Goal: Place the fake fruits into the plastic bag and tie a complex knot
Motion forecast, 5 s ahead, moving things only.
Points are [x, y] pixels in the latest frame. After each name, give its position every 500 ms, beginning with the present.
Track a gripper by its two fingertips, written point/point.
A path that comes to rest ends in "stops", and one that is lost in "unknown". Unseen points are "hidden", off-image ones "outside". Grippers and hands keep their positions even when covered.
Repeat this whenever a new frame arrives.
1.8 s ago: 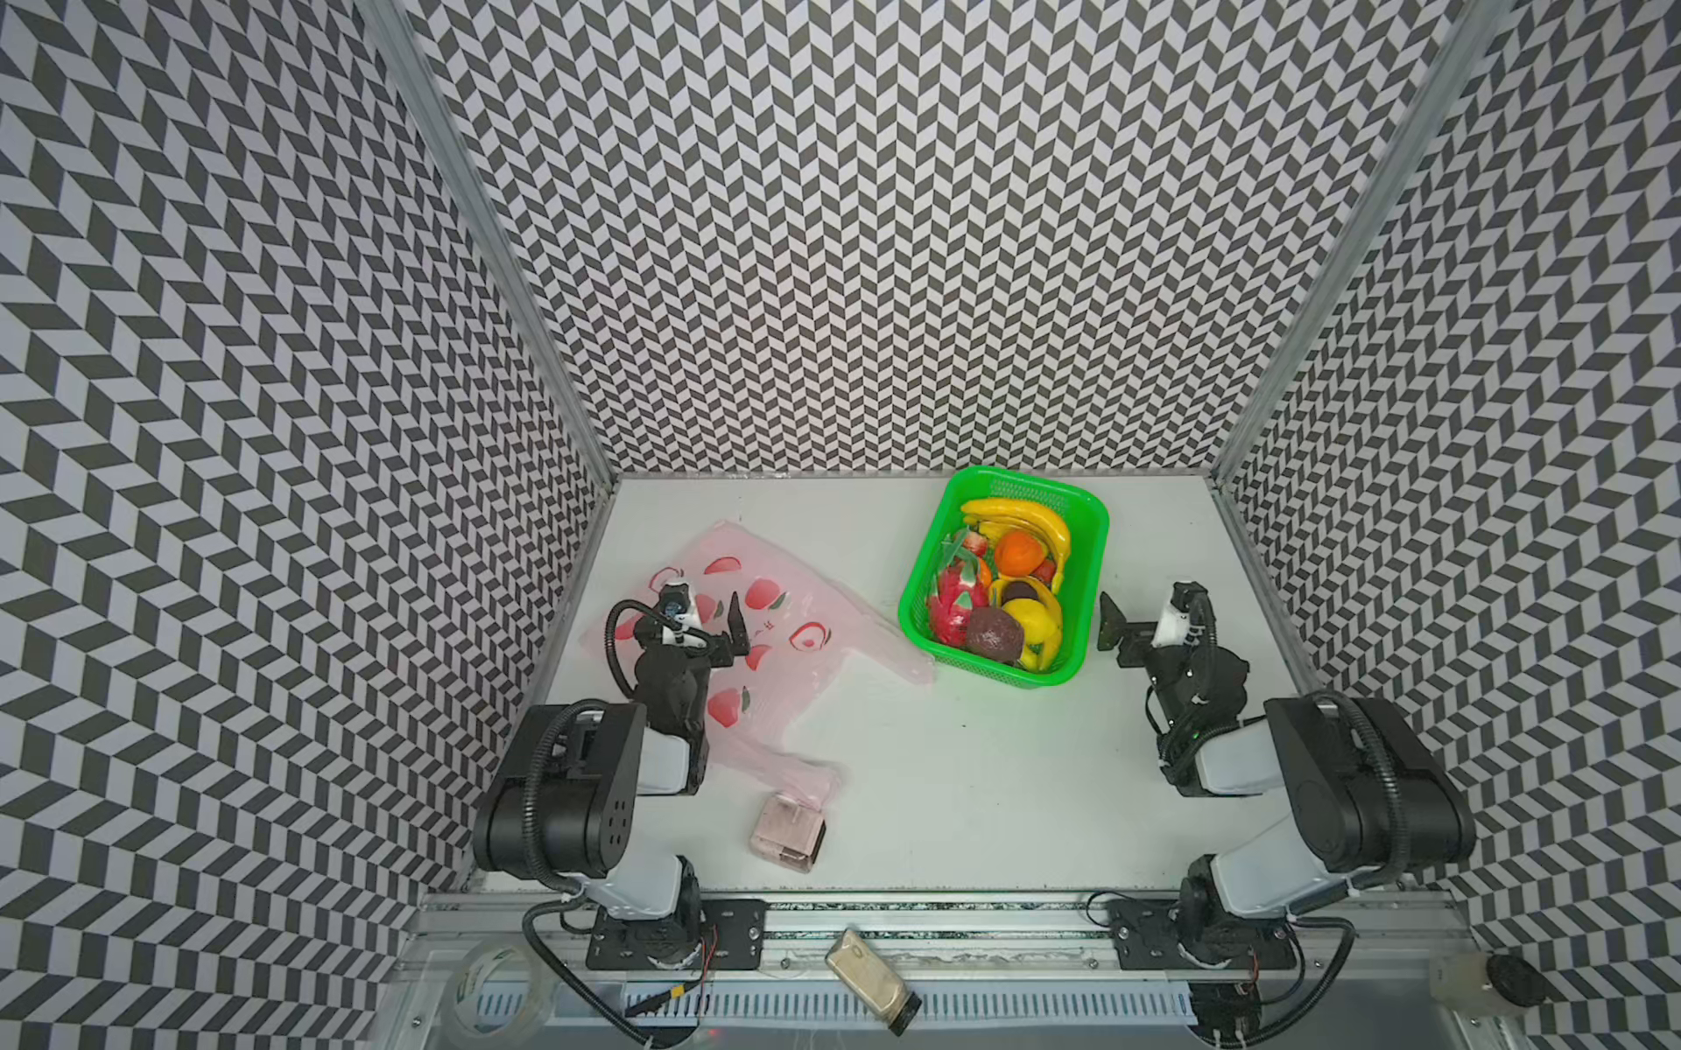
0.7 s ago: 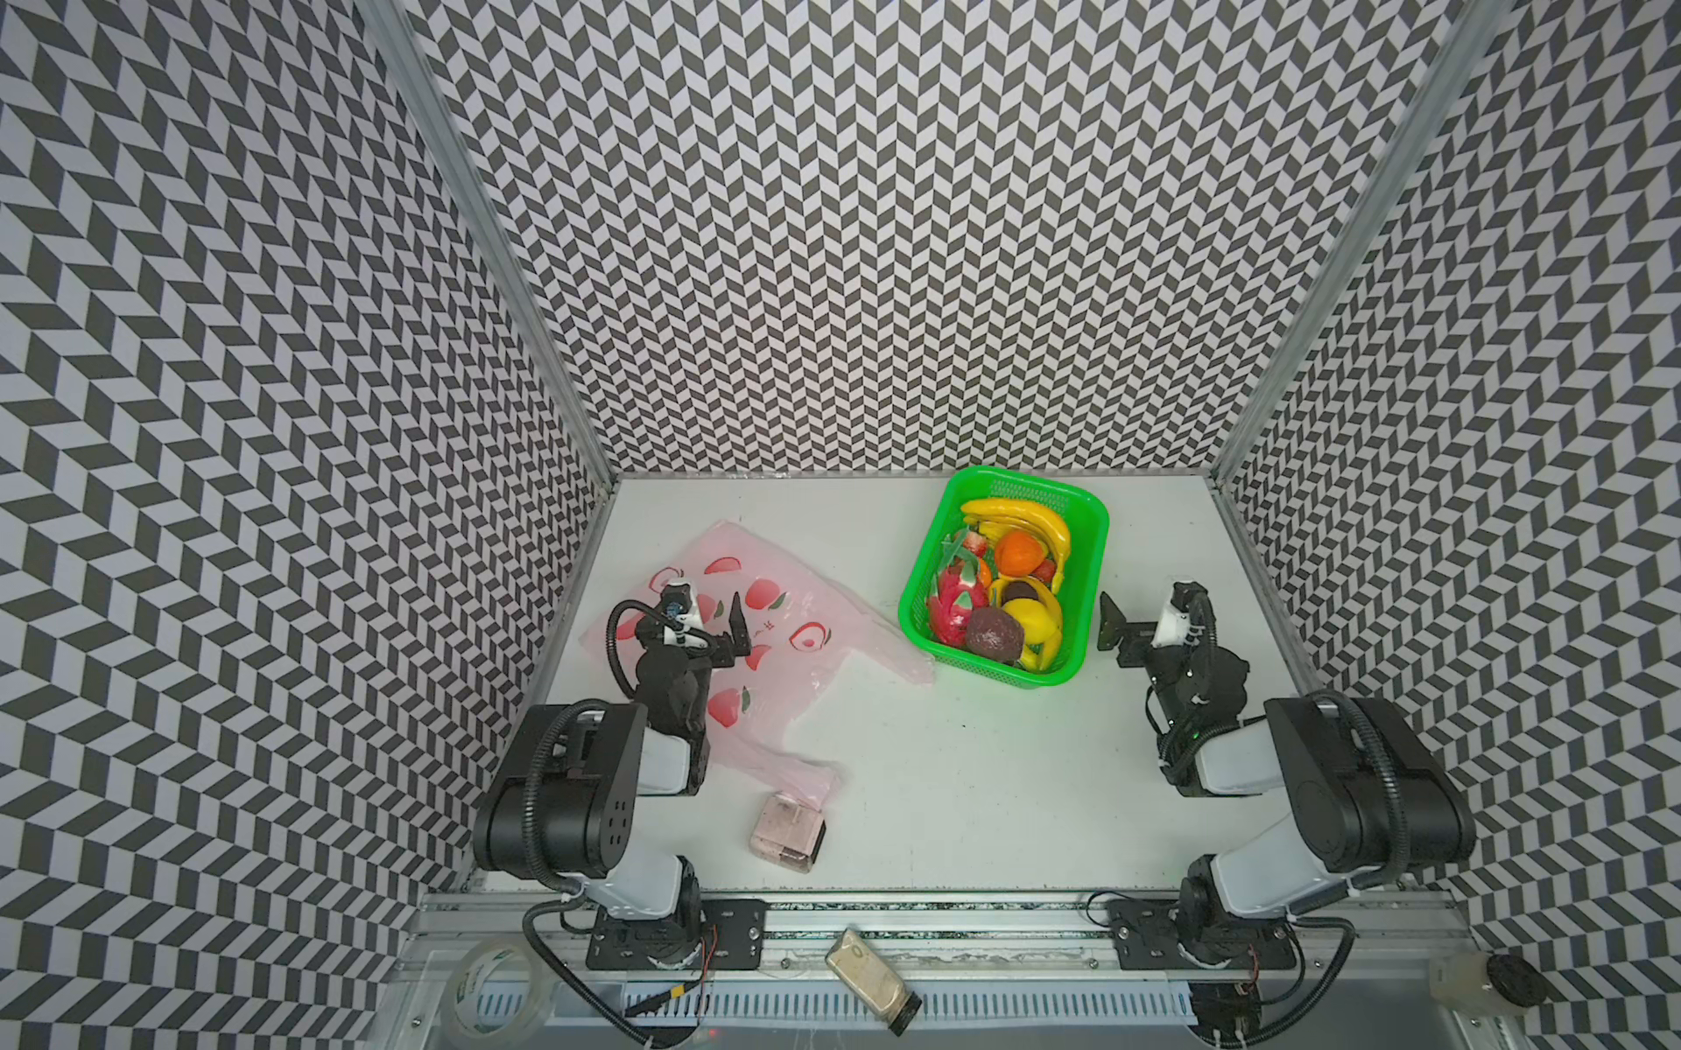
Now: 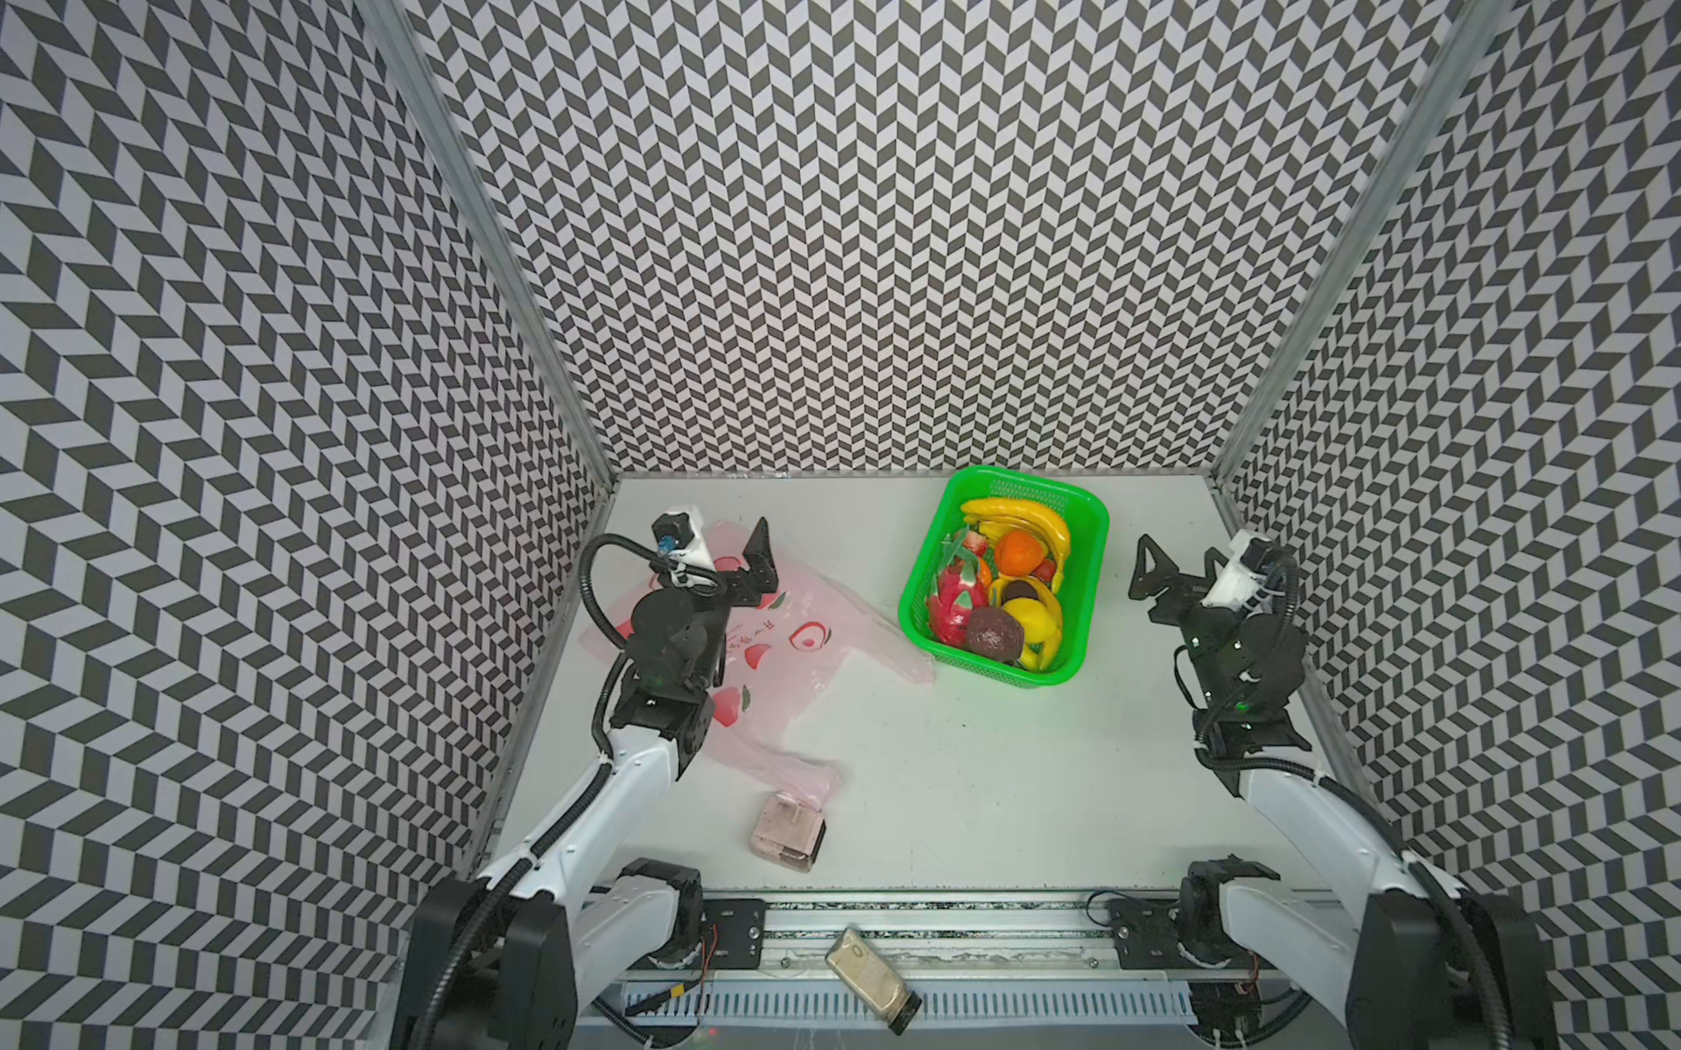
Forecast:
pink plastic bag: [735, 640] [735, 640] [735, 640] [735, 640] [735, 640] [735, 640] [735, 636] [739, 620] [766, 621] [799, 623] [826, 617]
robot's left gripper: [700, 525]/[763, 522] [762, 580]/[826, 590] [757, 631]/[819, 651] [768, 649]/[826, 678] [762, 642]/[814, 680] [761, 670]/[807, 710] [751, 667]/[792, 701] [761, 676]/[766, 680] [771, 630]/[771, 630] [751, 557]/[752, 557] [776, 532]/[777, 532]
robot's right gripper: [1142, 538]/[1202, 551] [1104, 569]/[1151, 573] [1099, 576]/[1144, 581] [1095, 586]/[1140, 591] [1092, 589]/[1138, 594] [1091, 590]/[1136, 594] [1089, 594]/[1134, 597] [1087, 595]/[1131, 598] [1079, 599]/[1117, 598] [996, 641]/[1021, 628] [931, 685]/[950, 677]

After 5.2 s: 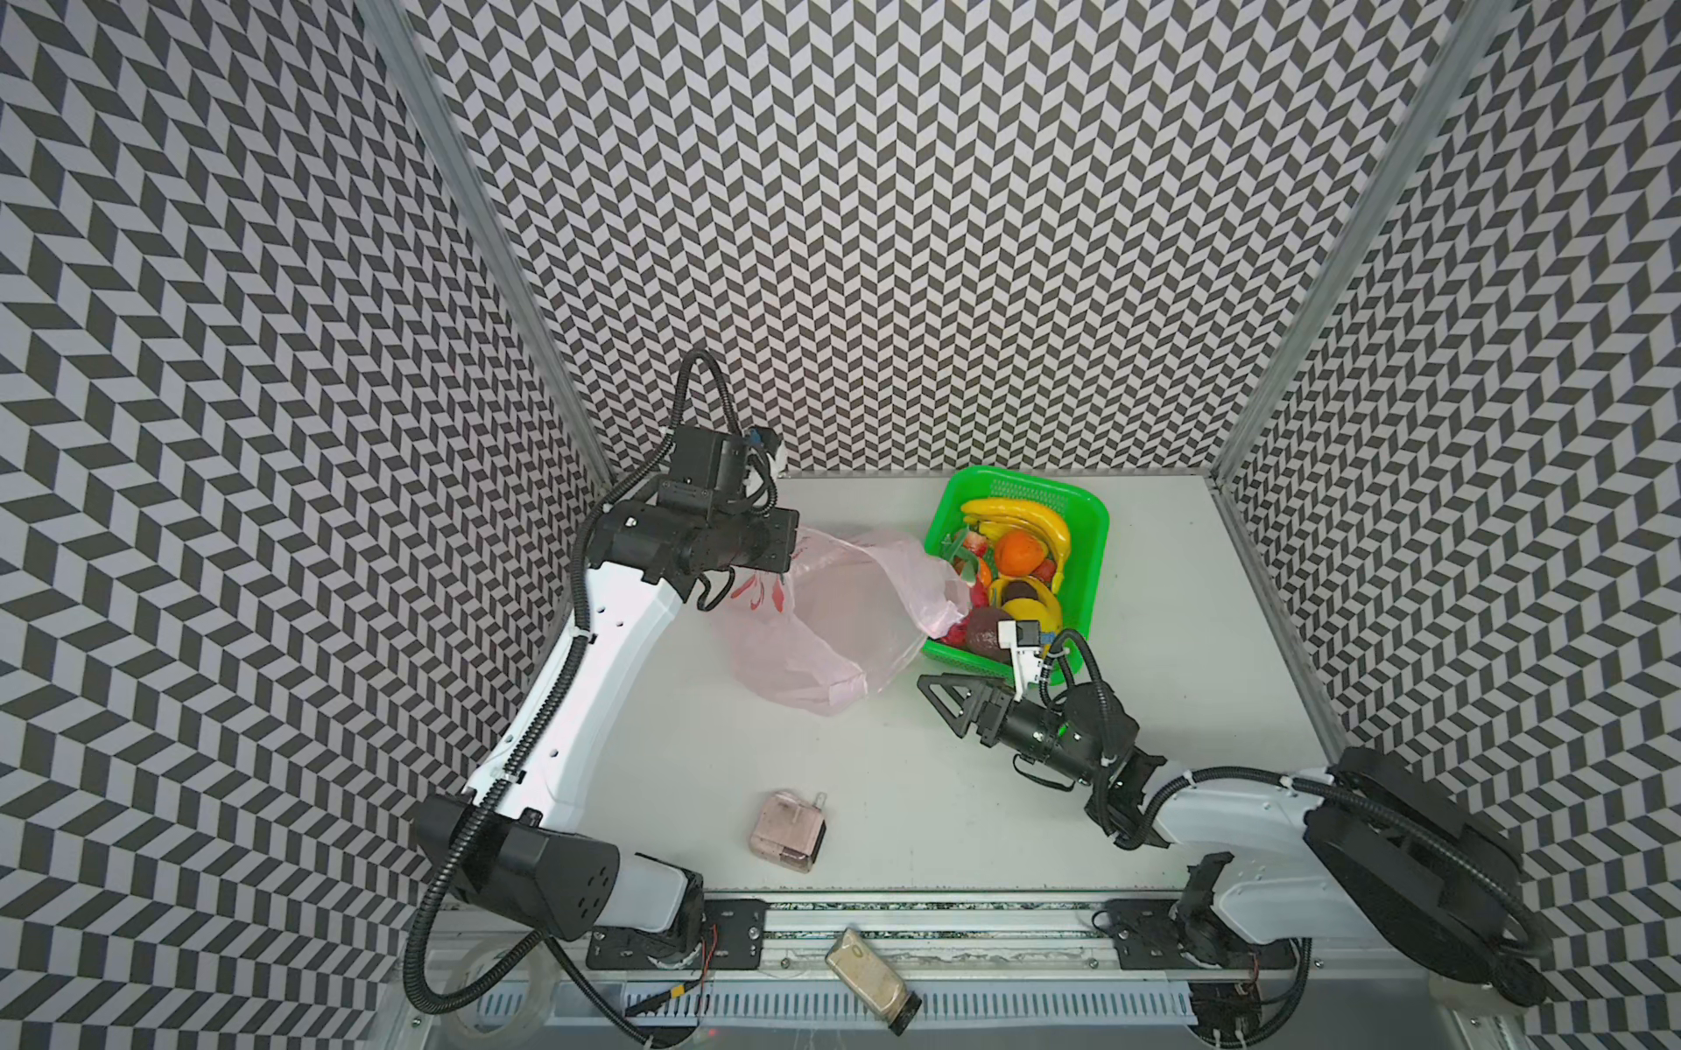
pink plastic bag: [835, 614] [848, 620] [874, 626] [895, 633] [905, 641] [909, 648] [884, 615] [864, 613] [855, 635] [852, 654] [861, 661]
robot's left gripper: [788, 535]/[789, 535] [807, 543]/[807, 543] [800, 536]/[843, 551] [844, 601]/[897, 636] [866, 610]/[923, 644] [874, 609]/[914, 630] [814, 542]/[815, 542] [758, 539]/[759, 540] [801, 571]/[802, 571] [812, 579]/[813, 579] [814, 590]/[815, 590]
robot's right gripper: [921, 677]/[941, 677] [915, 612]/[925, 618] [930, 590]/[931, 590] [927, 580]/[928, 580] [924, 586]/[926, 586] [923, 591]/[925, 591] [950, 588]/[952, 588] [991, 622]/[993, 622] [963, 636]/[1002, 603] [924, 607]/[970, 552] [967, 533]/[969, 531]

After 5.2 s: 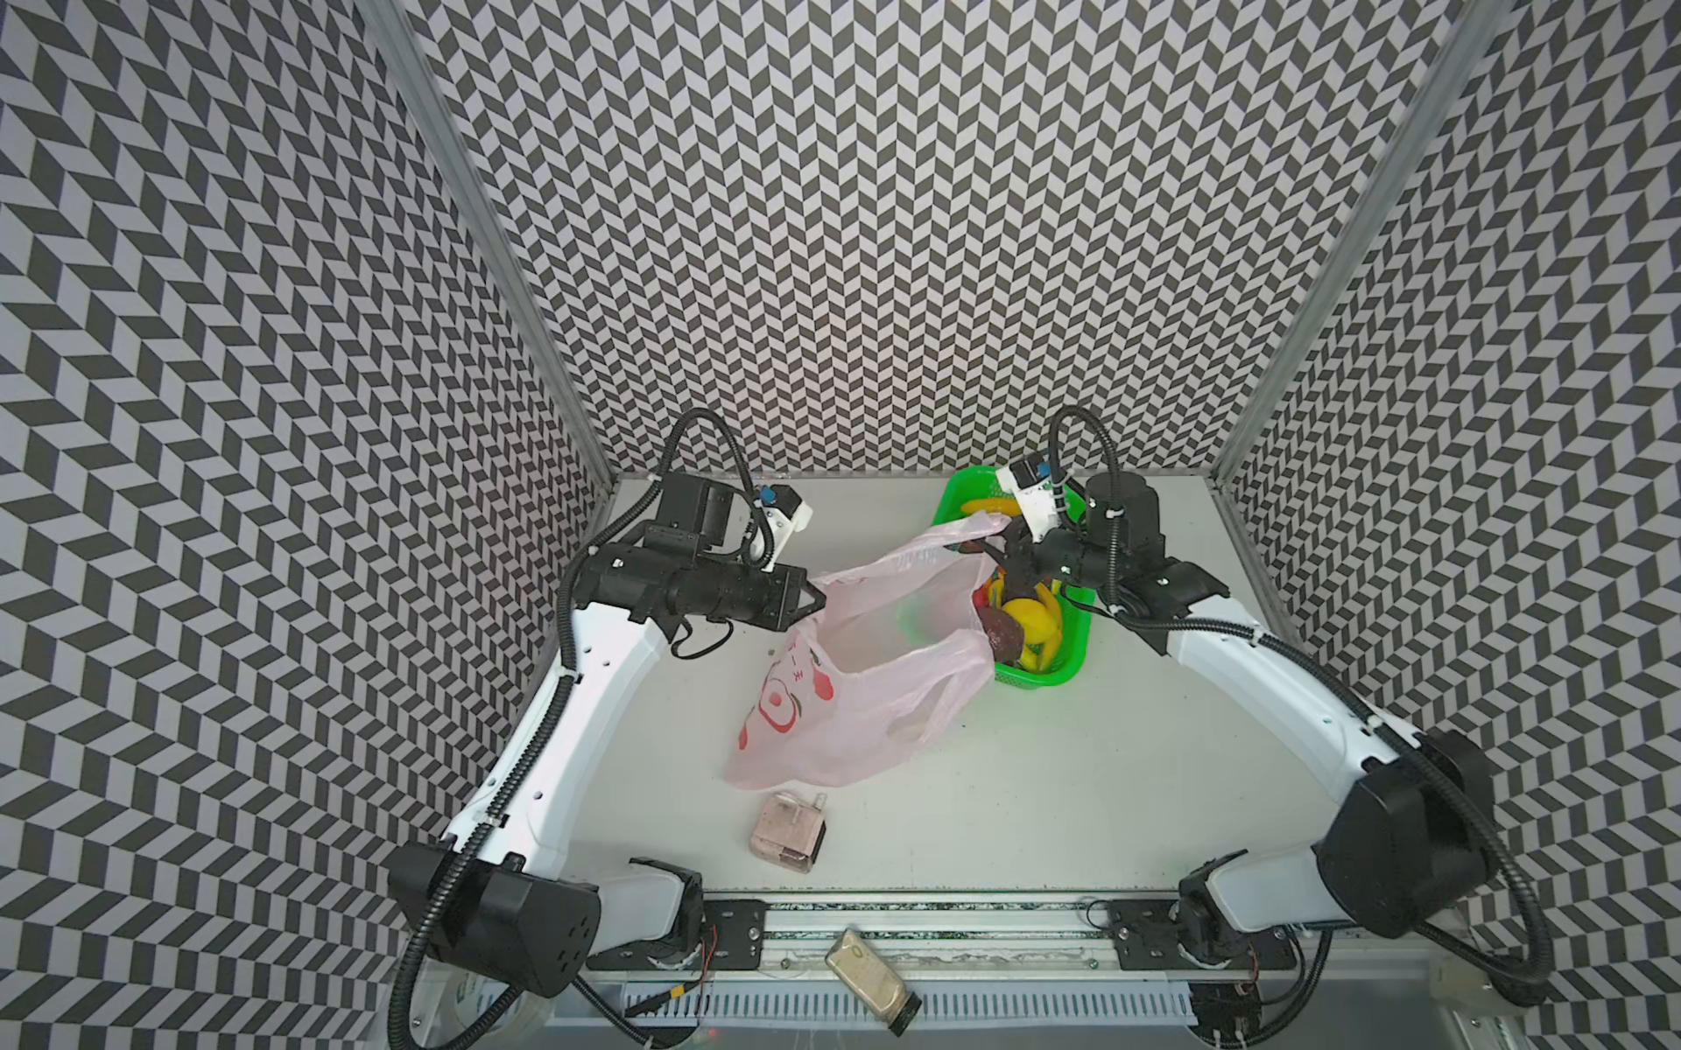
pink plastic bag: [867, 661] [862, 669] [865, 662] [859, 654] [839, 657] [833, 660] [832, 661] [825, 664] [830, 662] [828, 664] [847, 667]
dark purple round fruit: [995, 635] [995, 635] [995, 635] [995, 635] [994, 635] [993, 634] [999, 626] [1011, 612] [1021, 661] [968, 703] [929, 643]
robot's left gripper: [823, 600]/[823, 600] [848, 606]/[849, 606] [842, 581]/[843, 581] [822, 567]/[823, 566] [808, 565]/[809, 565] [806, 571]/[806, 571] stops
robot's right gripper: [971, 534]/[972, 532] [971, 571]/[1009, 542] [1026, 570]/[1070, 551] [1037, 592]/[1085, 598] [977, 642]/[1030, 643] [965, 634]/[1018, 639] [965, 636]/[1008, 639] [984, 614]/[1027, 614] [1000, 666]/[1039, 664] [942, 718]/[975, 713] [902, 657]/[927, 656]

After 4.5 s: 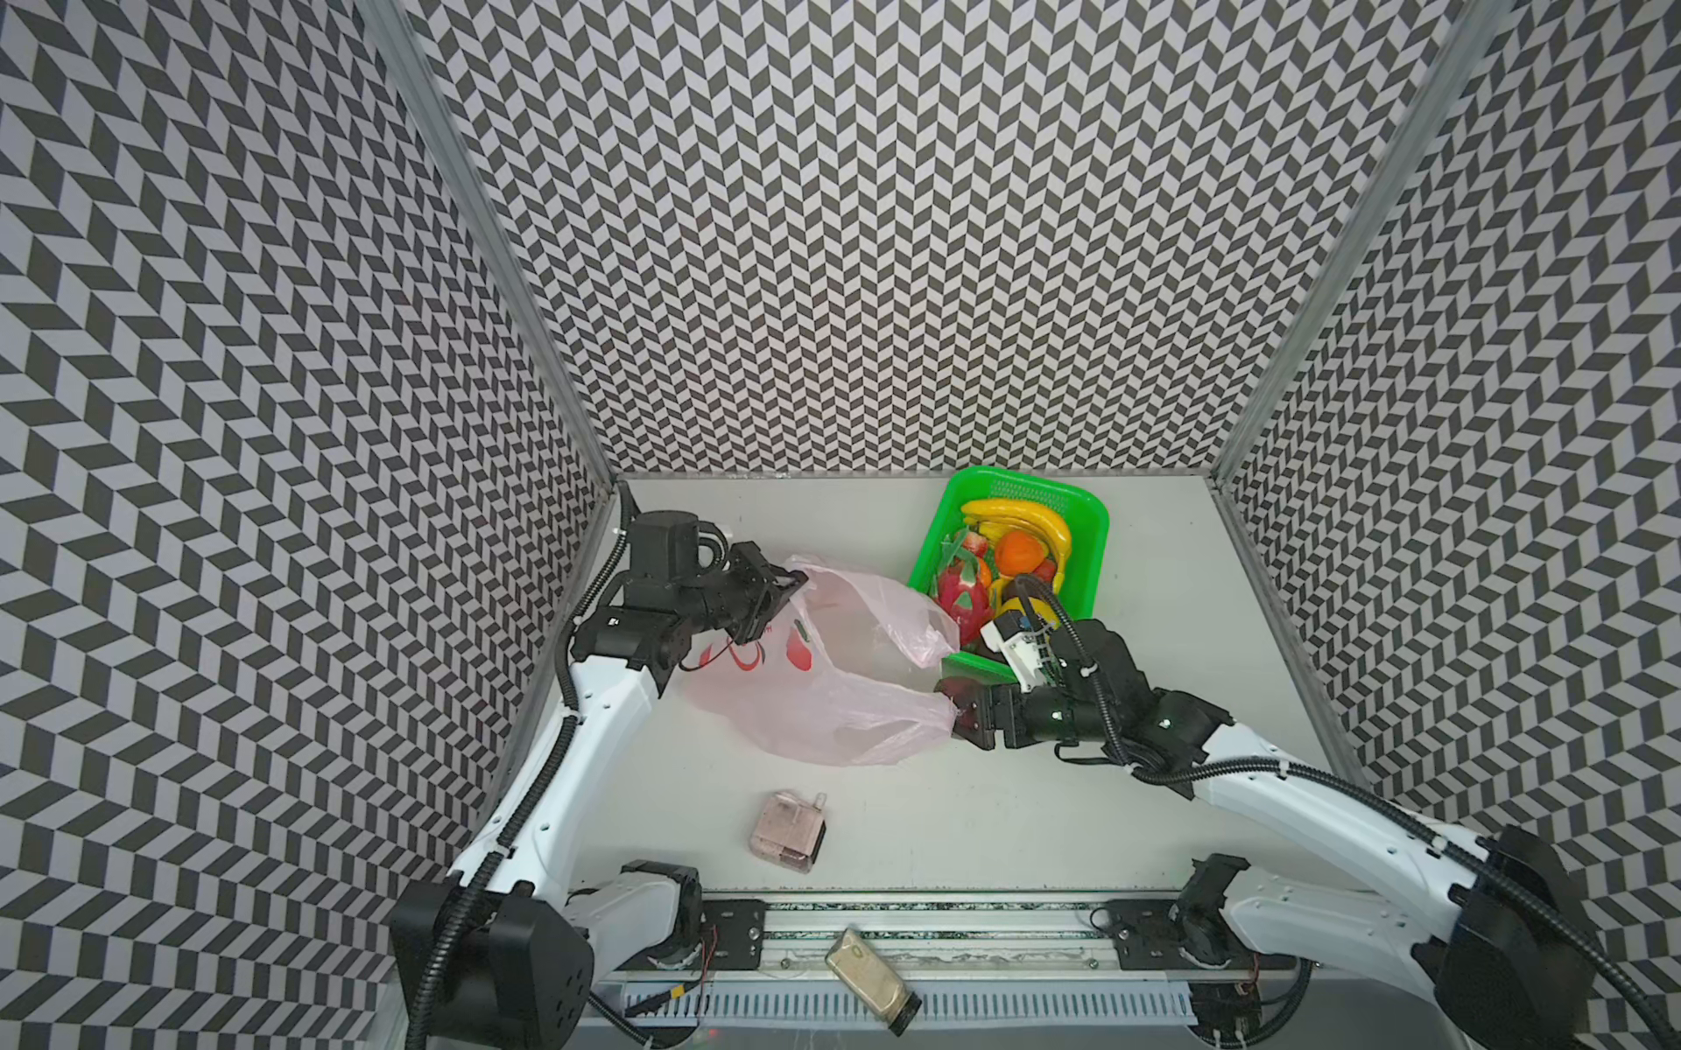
pink plastic bag: [827, 664] [849, 667] [871, 669] [880, 664] [881, 662] [883, 665] [879, 659] [869, 654] stops
dark purple round fruit: [964, 706] [926, 639] [910, 595] [915, 587] [914, 583] hidden hidden hidden hidden hidden hidden
robot's left gripper: [805, 577]/[805, 576] [815, 580]/[815, 580] [846, 589]/[846, 589] [855, 595]/[855, 594] [856, 594]/[856, 594] [853, 593]/[853, 592] [837, 586]/[837, 585] [830, 584]/[831, 583] [820, 577]/[821, 576] stops
robot's right gripper: [939, 716]/[972, 711] [899, 651]/[924, 651] [886, 596]/[920, 590] [897, 594]/[934, 583] [889, 596]/[935, 580] [888, 594]/[935, 577] [912, 603]/[959, 588] [951, 625]/[993, 608] [1011, 619]/[1061, 611] [995, 573]/[1052, 573] [997, 555]/[1054, 560]

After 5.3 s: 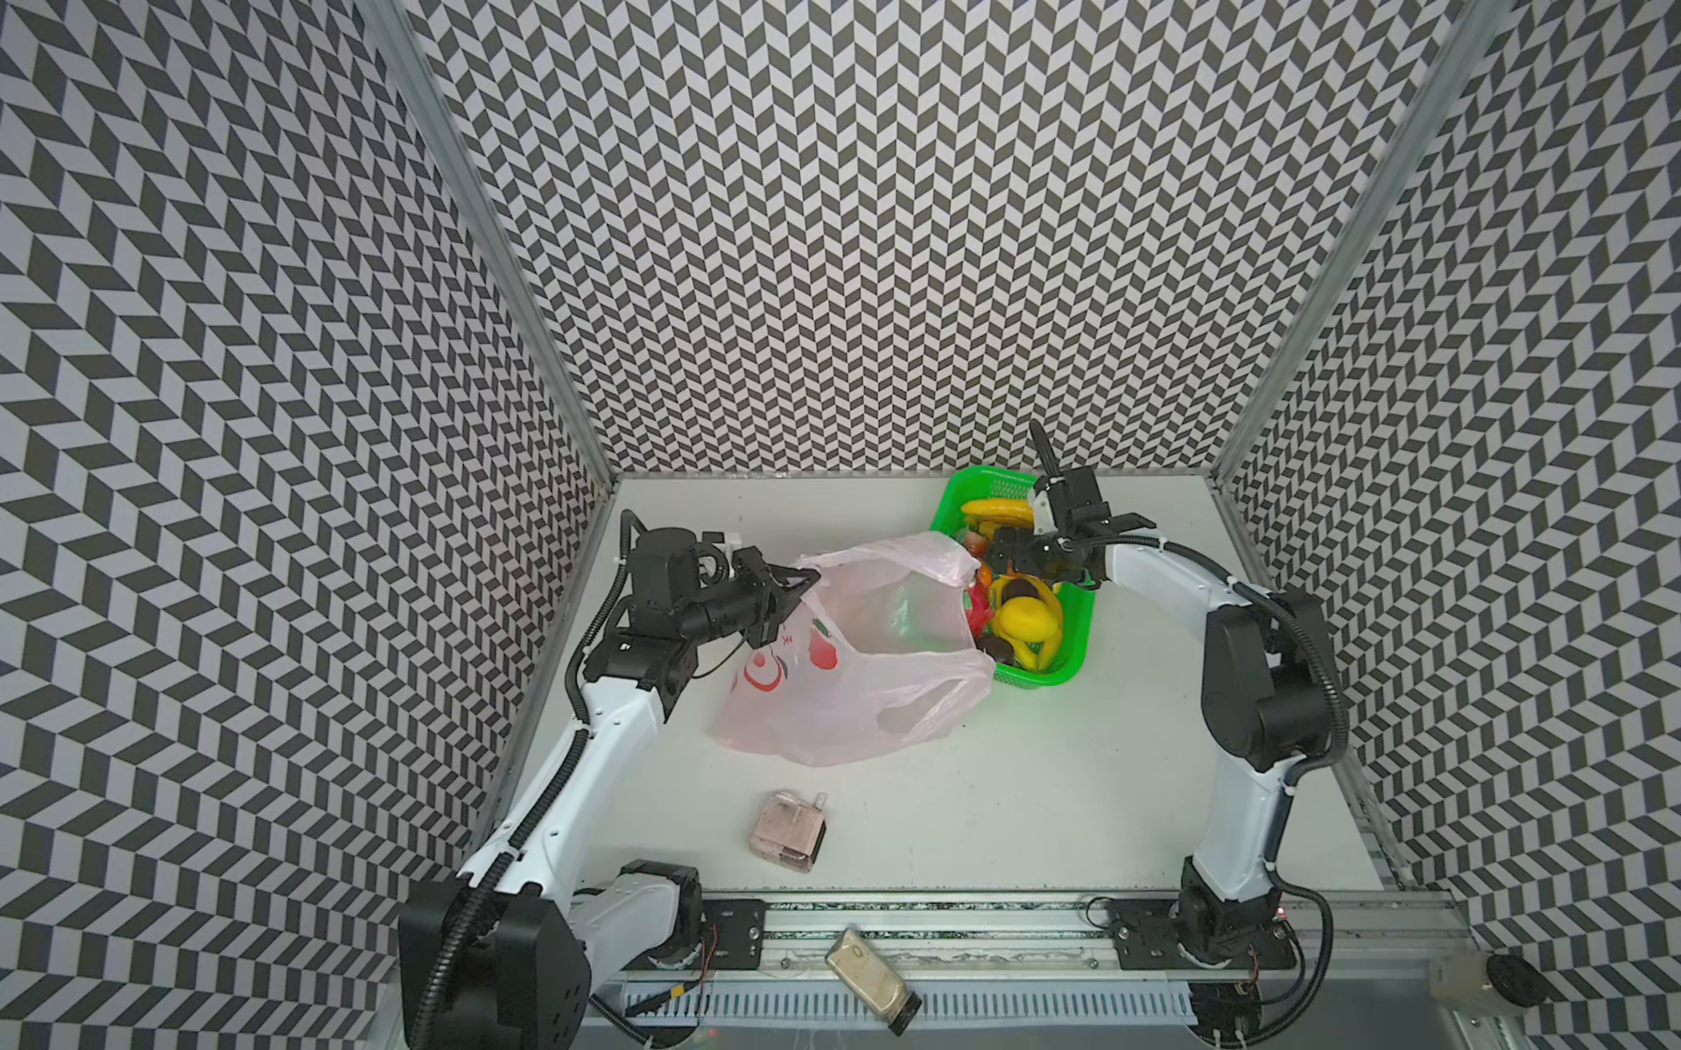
fake orange: [1017, 554] [1013, 553] [1009, 551] [1009, 551] [1032, 545] [1050, 586] [1016, 619] [966, 643] [928, 632] [897, 623] [884, 619]
robot's right gripper: [988, 555]/[1042, 562] [984, 553]/[1030, 560] [985, 543]/[1025, 548] [985, 542]/[1020, 546] [1003, 531]/[1037, 536] [1028, 578]/[1058, 583] [1013, 646]/[1038, 647] [947, 656]/[970, 654] [908, 631]/[932, 627] [875, 623]/[901, 617] [863, 614]/[891, 608]

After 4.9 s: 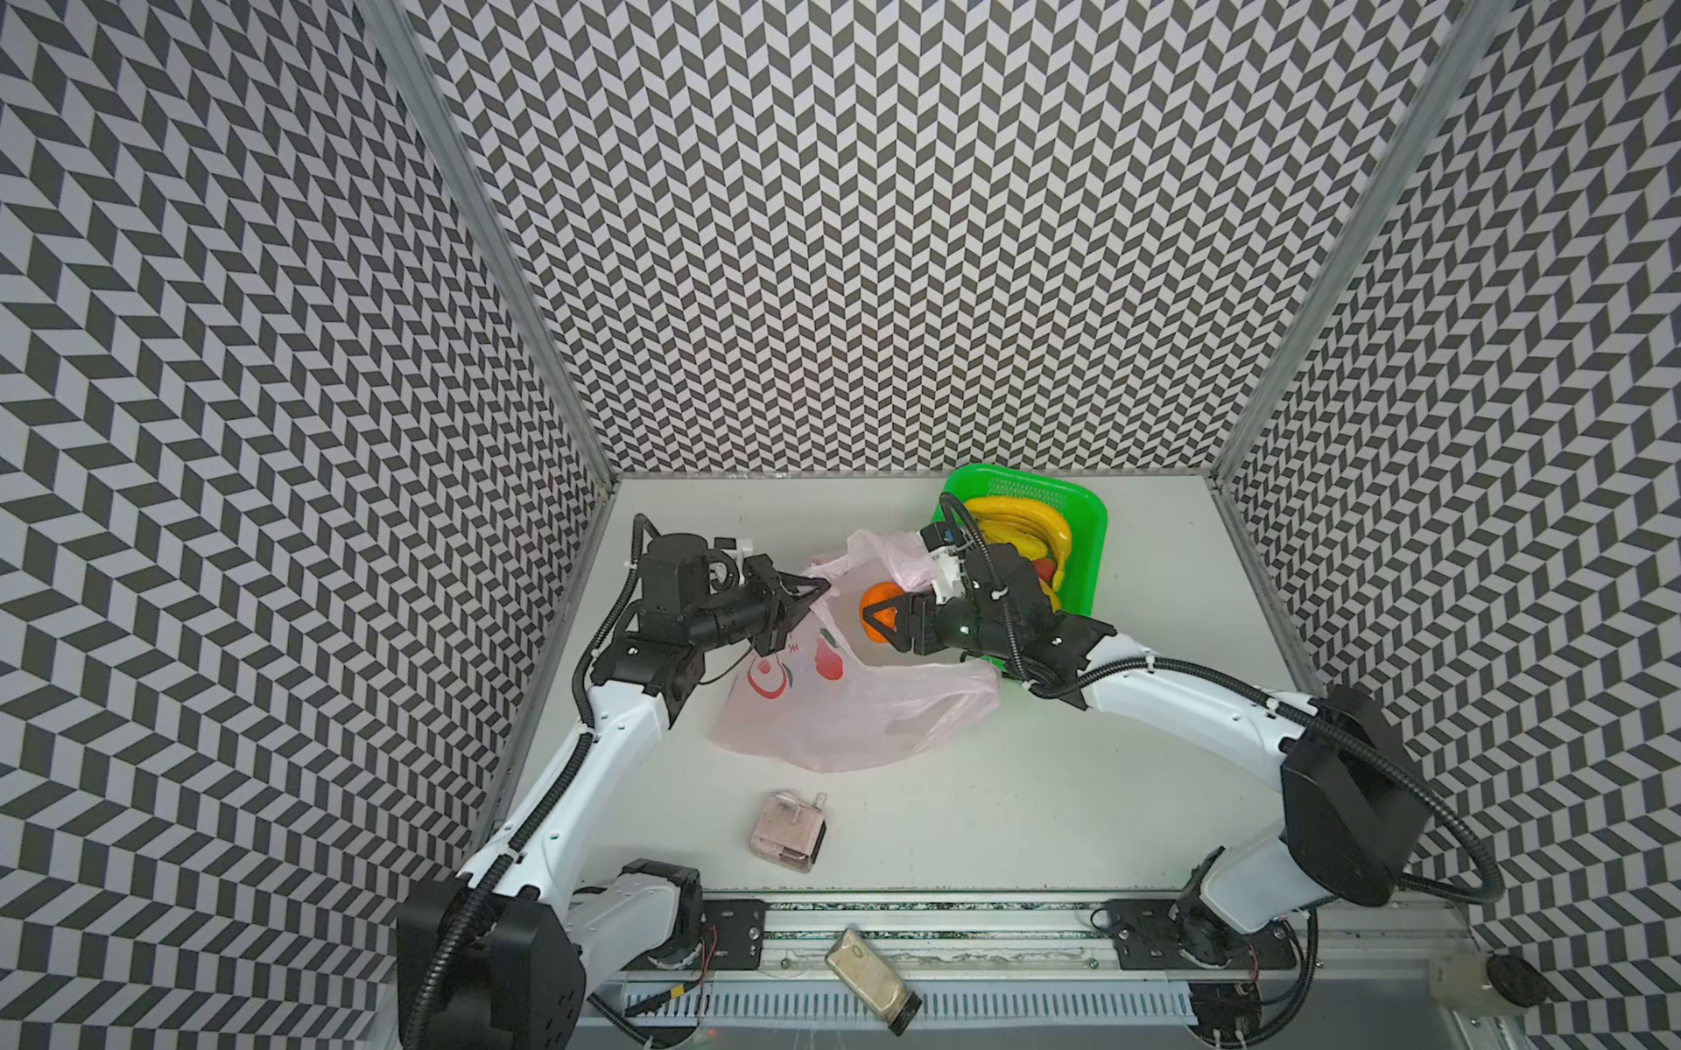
fake orange: [885, 612] [877, 654] hidden hidden hidden hidden hidden hidden hidden hidden hidden
robot's right gripper: [865, 613]/[892, 607] [859, 620]/[896, 611] [859, 619]/[897, 609] [877, 629]/[921, 614] [933, 660]/[983, 645] [975, 649]/[1033, 633] [1021, 627]/[1084, 616] [1010, 620]/[1072, 605] [997, 621]/[1056, 603] stops

